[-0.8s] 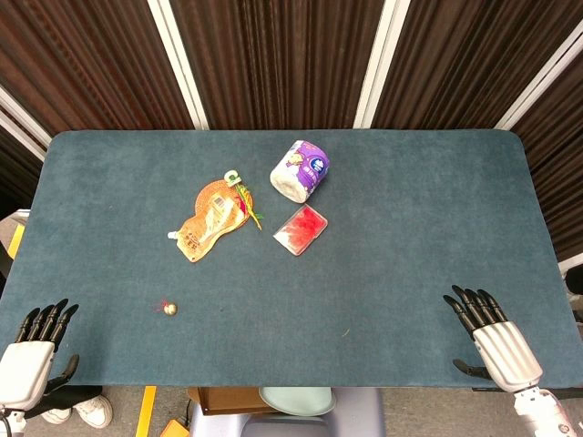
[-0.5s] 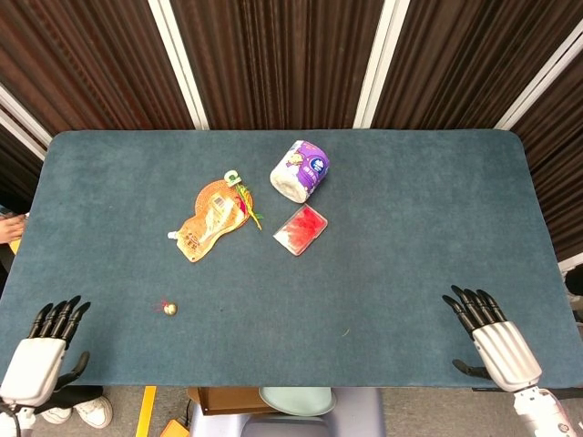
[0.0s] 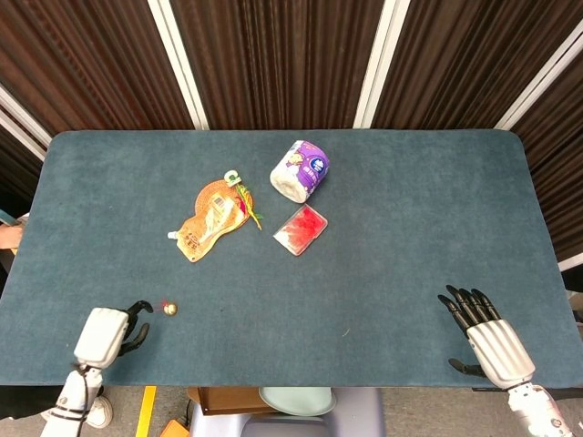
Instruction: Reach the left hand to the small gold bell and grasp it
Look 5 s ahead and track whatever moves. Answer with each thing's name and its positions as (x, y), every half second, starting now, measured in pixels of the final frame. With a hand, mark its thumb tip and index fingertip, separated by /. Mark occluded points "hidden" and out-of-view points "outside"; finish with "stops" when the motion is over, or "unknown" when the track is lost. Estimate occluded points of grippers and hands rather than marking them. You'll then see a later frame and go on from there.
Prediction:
left robot hand: (147, 324)/(151, 310) (160, 316)/(163, 305) (165, 311)/(167, 303) (167, 310)/(168, 303) (168, 310)/(168, 305) (168, 309)/(168, 304) (168, 307)/(167, 302) (169, 310)/(168, 306) stops

